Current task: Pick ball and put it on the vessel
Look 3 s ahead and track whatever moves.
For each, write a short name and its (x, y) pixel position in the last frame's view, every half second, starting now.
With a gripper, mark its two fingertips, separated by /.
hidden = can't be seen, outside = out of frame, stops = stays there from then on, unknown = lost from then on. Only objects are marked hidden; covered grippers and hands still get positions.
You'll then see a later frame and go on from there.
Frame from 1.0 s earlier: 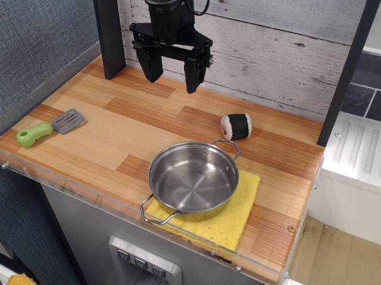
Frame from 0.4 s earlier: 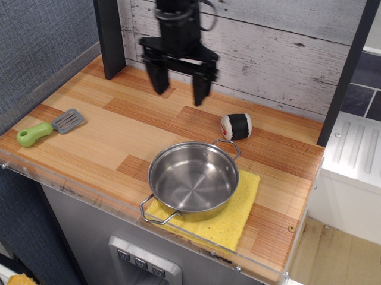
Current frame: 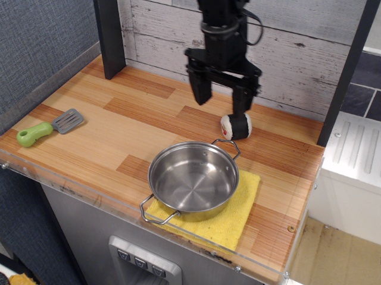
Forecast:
black and white toy sushi roll: (236, 126) (235, 125) (226, 119) (209, 99) (182, 120) (180, 135) (204, 174)
black robot gripper: (202, 104)/(239, 115) (209, 114)/(242, 128) (207, 116)/(233, 126) (194, 101)/(217, 110) (165, 122)/(189, 135) (150, 116)/(179, 130) (124, 65)/(156, 76)

